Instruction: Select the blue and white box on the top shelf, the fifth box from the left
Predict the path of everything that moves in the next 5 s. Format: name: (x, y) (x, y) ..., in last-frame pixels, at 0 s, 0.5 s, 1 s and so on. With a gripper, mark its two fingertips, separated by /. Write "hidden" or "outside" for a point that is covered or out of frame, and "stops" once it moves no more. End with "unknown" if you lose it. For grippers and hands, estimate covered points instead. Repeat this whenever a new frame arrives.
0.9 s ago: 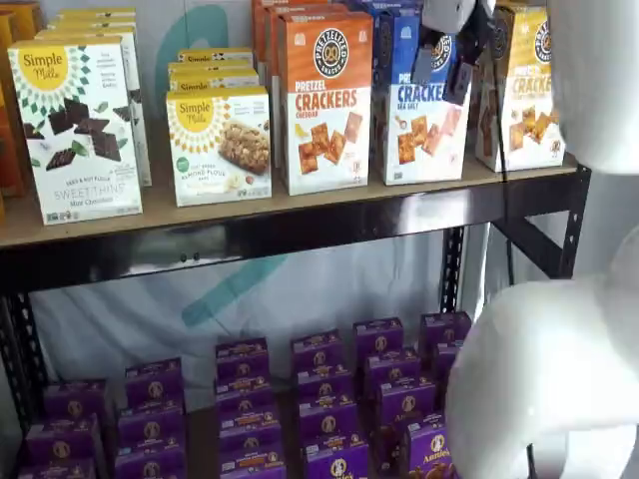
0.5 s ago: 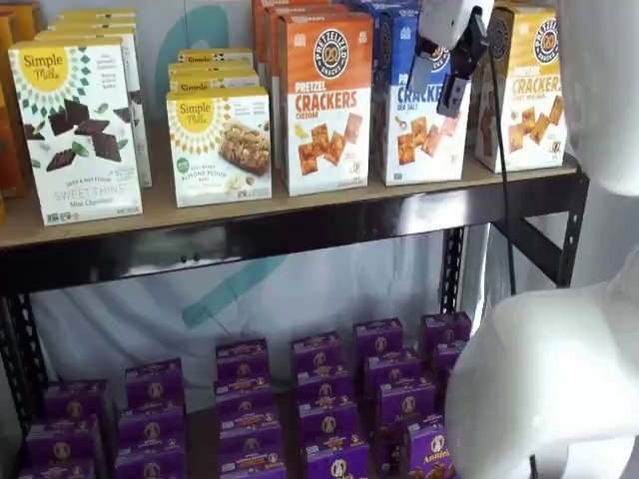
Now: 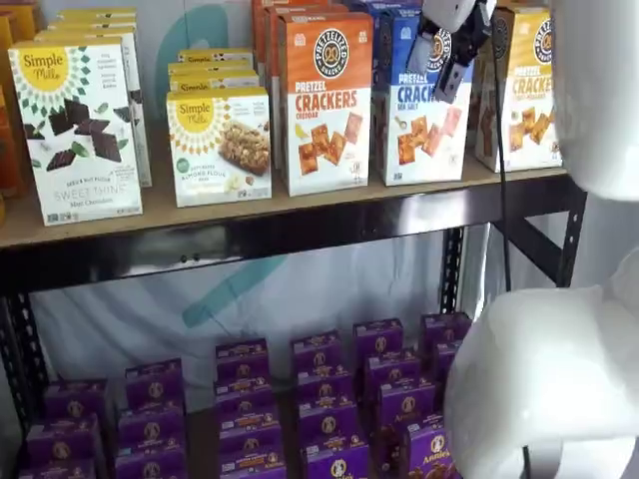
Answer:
robot gripper: (414, 72)/(442, 100) (411, 51)/(434, 76) (409, 31)/(427, 53) (407, 14)/(420, 35) (413, 20)/(424, 40) (419, 28)/(427, 50) (425, 36)/(433, 56) (426, 39)/(433, 61) (427, 44)/(432, 65) (427, 50)/(432, 68) (428, 54)/(432, 71)

